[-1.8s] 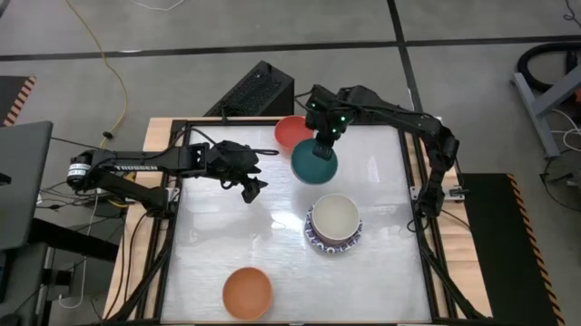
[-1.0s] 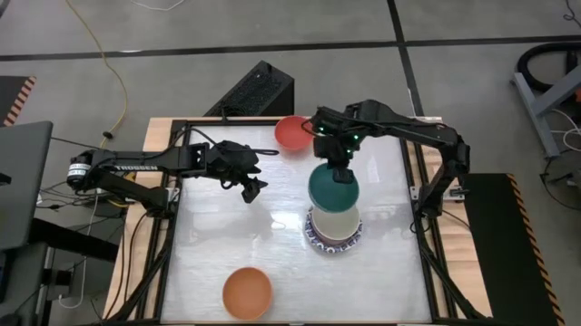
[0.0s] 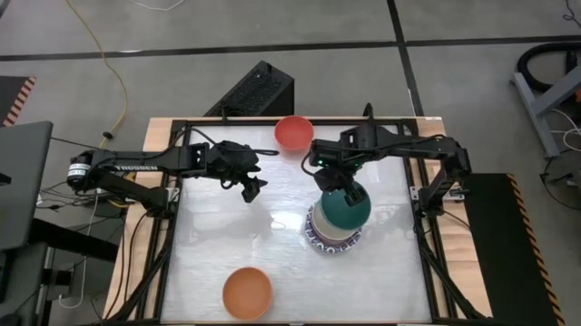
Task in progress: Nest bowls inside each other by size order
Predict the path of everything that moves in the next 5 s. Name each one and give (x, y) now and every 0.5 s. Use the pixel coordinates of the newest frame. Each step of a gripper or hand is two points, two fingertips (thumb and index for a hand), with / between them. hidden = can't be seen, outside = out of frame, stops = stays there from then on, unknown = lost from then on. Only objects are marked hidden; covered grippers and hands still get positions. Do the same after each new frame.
dark green bowl: (346, 206) (342, 207) (339, 209) (336, 212) (337, 215) stops
robot's right gripper: (331, 185)/(331, 185) (329, 188)/(329, 188) (326, 191)/(326, 191) (328, 193)/(328, 192) (326, 194)/(326, 193) (328, 194)/(328, 194) (327, 195)/(327, 194) (326, 196)/(326, 196) (328, 197)/(328, 197) stops

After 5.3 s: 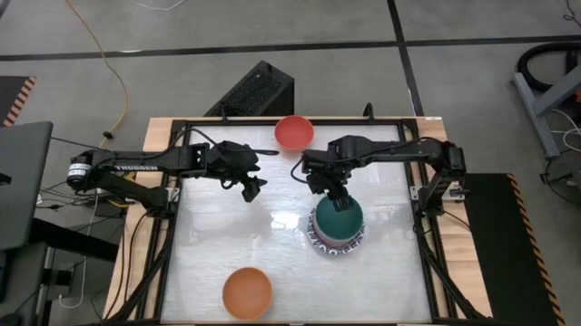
robot's right gripper: (331, 198)/(326, 187) (328, 197)/(327, 195) (325, 196)/(325, 195) (327, 197)/(327, 196) (322, 186)/(322, 186) (302, 150)/(302, 149) (297, 126)/(297, 126) (291, 130)/(291, 129) (285, 127)/(286, 126) (293, 146)/(292, 138) (299, 152)/(297, 139)

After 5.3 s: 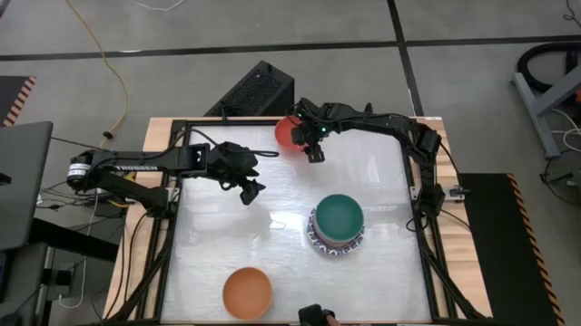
red bowl: (294, 133) (293, 132) (295, 132) (300, 129) (303, 120) (304, 108) (305, 108) (306, 121) (312, 141) (320, 162) (327, 184)
human hand: (330, 324)/(327, 316) (333, 324)/(327, 309) (334, 324)/(329, 310) (336, 324)/(333, 314) (338, 324)/(336, 314) (340, 324)/(339, 313) (343, 324)/(340, 316) outside outside outside outside
robot's right gripper: (302, 151)/(299, 139) (303, 147)/(300, 135) (308, 153)/(305, 142) (309, 147)/(308, 146) (308, 142)/(308, 141) (311, 131)/(311, 130) (310, 122)/(310, 121) (317, 144)/(317, 144) (317, 157)/(317, 156) (325, 181)/(325, 180) (334, 213)/(334, 213)

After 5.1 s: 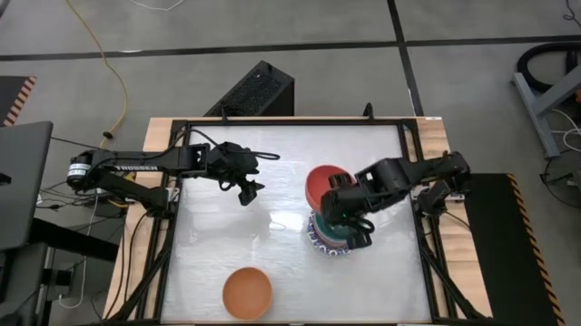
red bowl: (329, 188) (351, 191) (349, 198) (344, 204) (342, 209) (341, 211) stops
robot's right gripper: (336, 219)/(336, 218) (354, 225)/(354, 224) (353, 225)/(353, 224) (344, 232)/(344, 231) (344, 236)/(344, 236) (344, 237)/(344, 235) (343, 235)/(342, 232) (344, 238)/(342, 228) (345, 237)/(343, 226) (348, 235)/(348, 234) (345, 236)/(345, 235)

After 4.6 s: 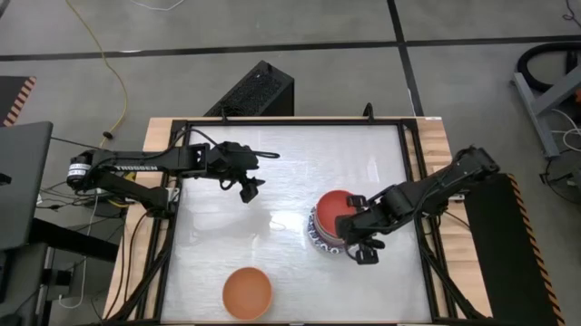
robot's left gripper: (260, 168)/(265, 181) (260, 168)/(266, 181) (260, 168)/(266, 181) (260, 168)/(266, 181) (260, 168)/(266, 181) (260, 168)/(266, 181) (260, 168)/(266, 181) (260, 168)/(266, 181) (259, 190)/(261, 202) (229, 226)/(229, 240) (220, 240)/(225, 254)
robot's right gripper: (347, 237)/(347, 236) (343, 236)/(343, 236) (343, 237)/(343, 236) (337, 238)/(337, 237) (337, 238)/(337, 238) (337, 238)/(337, 238) (336, 237)/(336, 236) (335, 237)/(335, 236) (327, 232)/(327, 231) (319, 226)/(319, 224) (331, 222)/(331, 221)

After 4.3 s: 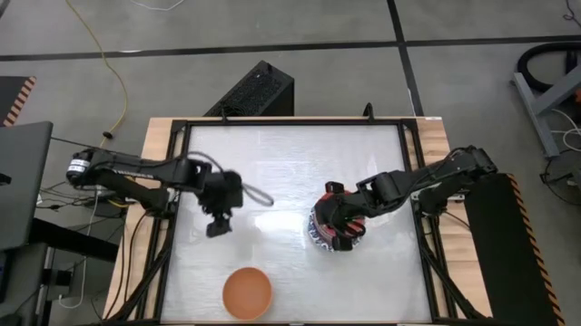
orange bowl: (247, 293) (247, 293) (247, 293) (247, 291) (247, 287) (247, 282) (253, 264) (269, 228) (269, 212) (270, 195) (279, 177)
robot's left gripper: (235, 216)/(234, 229) (225, 227)/(229, 240) (225, 255)/(231, 268) (226, 264)/(233, 278) (228, 266)/(234, 279) (233, 270)/(233, 270) (243, 253)/(243, 253) (257, 218)/(257, 218) (268, 197)/(268, 197) (263, 184)/(263, 184) (274, 157)/(274, 157)
robot's right gripper: (320, 226)/(319, 225) (322, 225)/(322, 224) (333, 218)/(333, 217) (328, 218)/(328, 217) (324, 219)/(324, 218) (323, 219)/(323, 218) (321, 221)/(321, 220) (318, 217)/(318, 216) (318, 204)/(318, 203) (318, 189)/(318, 188) (314, 170)/(314, 168)

